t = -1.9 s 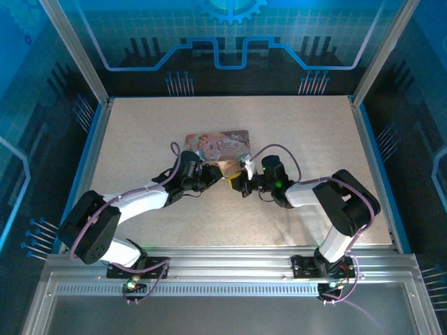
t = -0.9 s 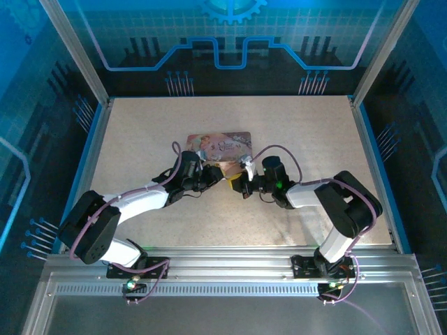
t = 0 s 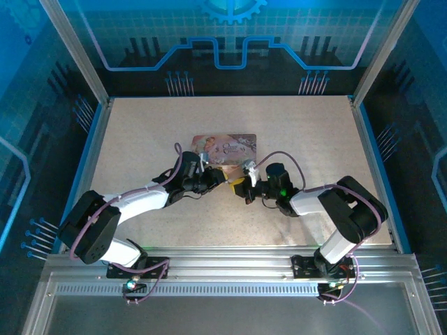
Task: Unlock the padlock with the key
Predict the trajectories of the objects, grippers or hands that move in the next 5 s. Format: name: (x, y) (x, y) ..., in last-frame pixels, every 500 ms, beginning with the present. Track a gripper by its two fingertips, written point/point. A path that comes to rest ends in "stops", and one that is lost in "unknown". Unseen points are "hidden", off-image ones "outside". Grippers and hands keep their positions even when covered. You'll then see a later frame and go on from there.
small blue padlock: (226, 179) (226, 179) (225, 179) (224, 178) (224, 177) (225, 177) (226, 179) (227, 181) (223, 183) (219, 185) (214, 187)
small silver key: (230, 184) (230, 184) (229, 183) (228, 182) (227, 180) (228, 180) (230, 184) (230, 186) (226, 188) (222, 190) (218, 192)
robot's left gripper: (223, 181)/(226, 179) (223, 182)/(226, 180) (223, 182)/(226, 180) (223, 181)/(226, 179) (223, 179)/(226, 178) (224, 180)/(227, 178) (226, 184)/(229, 182) (226, 186)/(230, 183) (217, 194)/(225, 187) (211, 198)/(217, 190) (212, 194)/(217, 187)
robot's right gripper: (230, 185)/(230, 185) (230, 187)/(230, 187) (229, 185)/(230, 184) (229, 183)/(229, 183) (228, 180)/(228, 180) (228, 181)/(228, 181) (231, 186)/(231, 186) (231, 189)/(231, 189) (225, 195)/(225, 195) (222, 197)/(222, 197) (219, 195)/(219, 195)

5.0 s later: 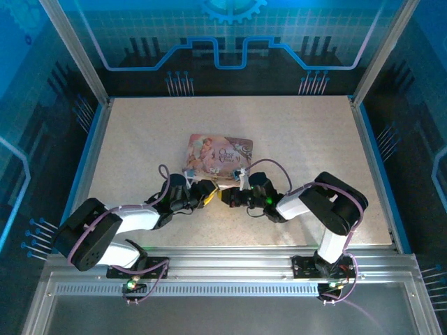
robot's left gripper: (212, 194)/(216, 187) (213, 193)/(216, 187) (216, 187)/(217, 186) (213, 188)/(213, 188) (212, 185)/(212, 184) stops
robot's right gripper: (219, 194)/(219, 194) (218, 194)/(219, 194) (217, 194)/(220, 194) (224, 193)/(234, 189) (222, 202)/(234, 183) (219, 197)/(225, 177) (217, 192)/(221, 179) (216, 188)/(218, 182) stops

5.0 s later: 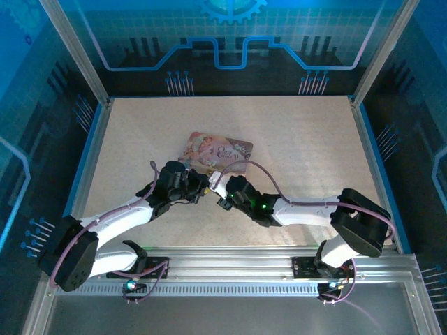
small blue padlock: (210, 181) (212, 181) (214, 183) (216, 185) (220, 185) (226, 183) (223, 182) (222, 182) (221, 181) (224, 180) (227, 179)
small silver key: hidden (215, 186) (217, 188) (219, 190) (223, 190) (228, 188) (220, 187) (218, 186) (217, 185) (220, 184) (223, 183)
robot's left gripper: (212, 182)/(213, 182) (212, 183)/(212, 182) (211, 185)/(211, 185) (211, 189)/(212, 187) (202, 192)/(209, 183) (189, 190)/(200, 180) (181, 189)/(194, 177) (172, 169)/(188, 157) (184, 166)/(196, 158) (188, 172)/(198, 165) (189, 177)/(200, 171)
robot's right gripper: (217, 185)/(217, 184) (216, 185)/(216, 185) (216, 188)/(216, 188) (217, 192)/(217, 192) (224, 192)/(224, 192) (228, 190)/(228, 190) (231, 193)/(236, 194) (232, 187)/(241, 187) (230, 180)/(240, 179) (232, 170)/(242, 169) (236, 173)/(247, 170)

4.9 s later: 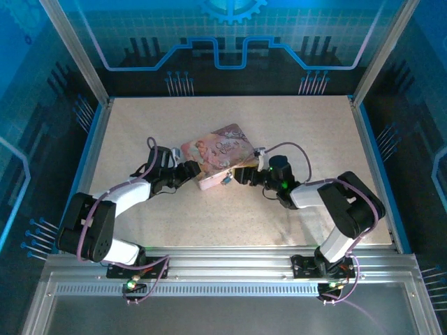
robot's right gripper: (234, 170)/(244, 167) (235, 179)/(243, 176) (230, 176)/(238, 174) (228, 175)/(234, 173) (227, 176)/(232, 174) (228, 176)/(231, 174) (230, 175)/(231, 175) (231, 175)/(231, 175) (233, 175)/(233, 175) (236, 173)/(236, 173) (239, 173)/(239, 173)

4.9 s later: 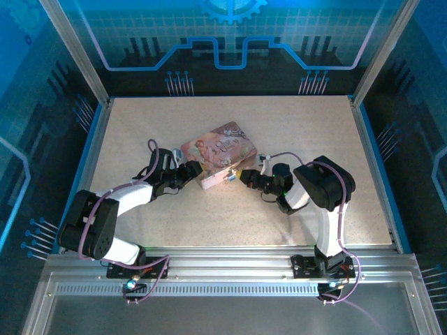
small blue padlock: (231, 177) (237, 177) (242, 181) (248, 195) (252, 208) stops
small silver key: (226, 180) (232, 181) (237, 185) (244, 201) (249, 213) (250, 217) stops
robot's left gripper: (193, 177)/(202, 170) (191, 180)/(202, 172) (179, 180)/(192, 170) (169, 181)/(185, 171) (168, 180)/(183, 170) (168, 181)/(183, 170) (166, 180)/(182, 169) (148, 169)/(168, 158) (126, 170)/(148, 157) (124, 169)/(148, 160) (132, 166)/(157, 161)
robot's right gripper: (238, 173)/(238, 173) (242, 175)/(242, 175) (247, 176)/(247, 176) (252, 191)/(252, 191) (257, 203)/(257, 203) (255, 205)/(256, 205) (255, 199)/(262, 199) (280, 175)/(296, 176) (302, 171)/(326, 175) (300, 169)/(324, 171) (294, 158)/(317, 156)

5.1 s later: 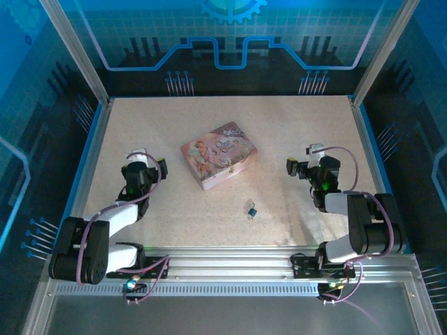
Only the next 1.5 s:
robot's left gripper: (134, 165)/(158, 160) (142, 160)/(166, 158) (144, 154)/(167, 153) (144, 155)/(167, 154)

